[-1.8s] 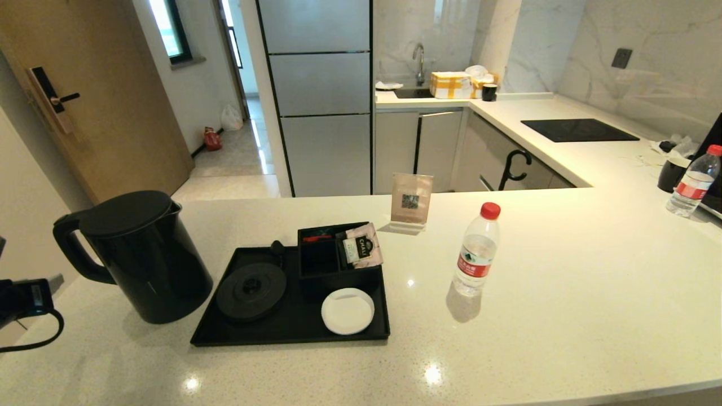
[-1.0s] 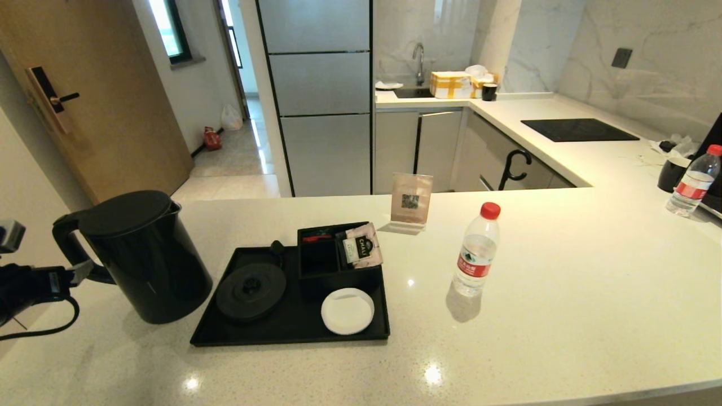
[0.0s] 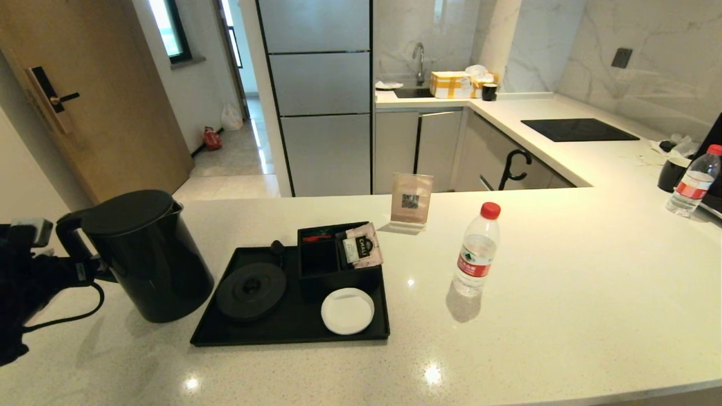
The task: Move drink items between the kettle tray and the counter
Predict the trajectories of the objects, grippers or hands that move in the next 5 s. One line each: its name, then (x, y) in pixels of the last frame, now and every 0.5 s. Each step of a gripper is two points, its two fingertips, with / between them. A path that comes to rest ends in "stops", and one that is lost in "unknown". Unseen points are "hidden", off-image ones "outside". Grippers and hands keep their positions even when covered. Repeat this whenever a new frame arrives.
black electric kettle: (143, 254) (147, 253) (151, 250) (154, 247) (177, 245) (205, 243) (233, 241) (237, 240) (237, 240) (236, 240) (227, 241)
robot's left gripper: (54, 239)/(115, 237) (59, 235)/(119, 231) (83, 228)/(105, 226) (94, 222)/(108, 221) (90, 197)/(105, 195) (119, 174)/(134, 174) (173, 196)/(186, 196) (178, 199)/(190, 199) (182, 207)/(194, 207) (175, 209)/(188, 209) (166, 205)/(178, 204)

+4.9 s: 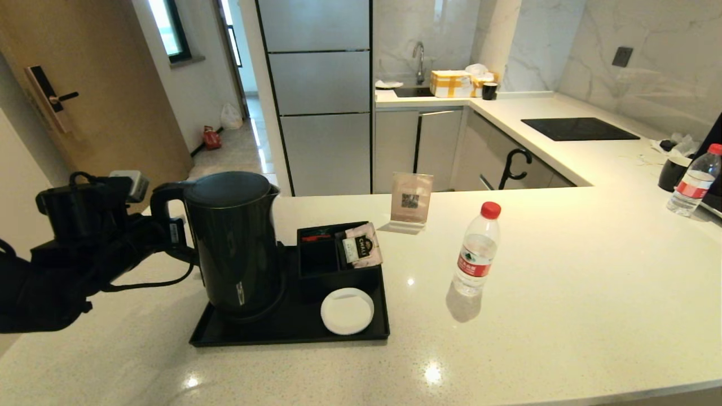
robot's left gripper: (166, 205)/(178, 204) (171, 217)/(184, 216) (176, 223)/(188, 222) (170, 223)/(195, 223) (155, 220)/(200, 219) (143, 225)/(198, 224) (116, 237)/(181, 236) (18, 272)/(109, 263) outside outside outside

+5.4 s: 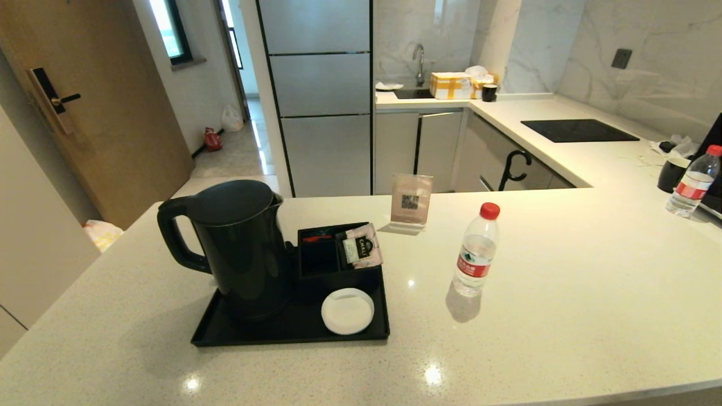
robot's right gripper: outside outside outside outside outside outside outside outside (648, 279)/(650, 279) (535, 277)/(537, 277) (491, 279)/(511, 277)

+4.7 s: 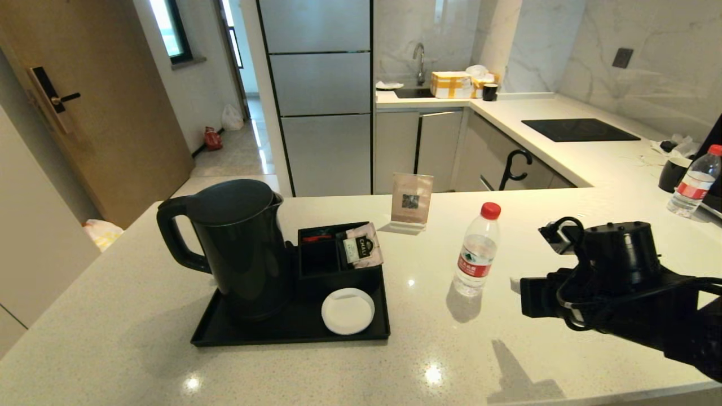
water bottle with red cap: (477, 250) (477, 250) (477, 250) (477, 250) (476, 249) (456, 246) (414, 240) (361, 250) (342, 275) (340, 282) (339, 283)
robot's right gripper: (510, 276)/(513, 276) (477, 270)/(506, 268) (461, 260)/(500, 257) (451, 239)/(494, 237) (454, 240)/(484, 238) (450, 242)/(473, 239) (389, 235)/(417, 227) (337, 240)/(366, 231) (321, 263)/(347, 254) (318, 272)/(349, 260) (312, 275)/(356, 258)

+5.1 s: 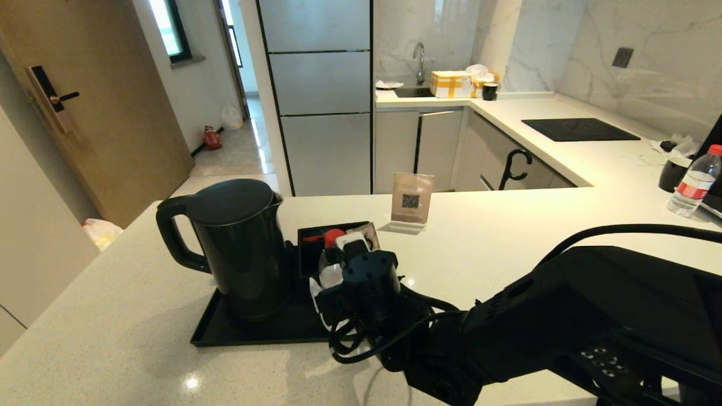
robot's right gripper: (312, 276)/(357, 258) (314, 291)/(365, 266) (364, 290)/(419, 251) (546, 226)/(604, 207) outside outside outside outside outside stops

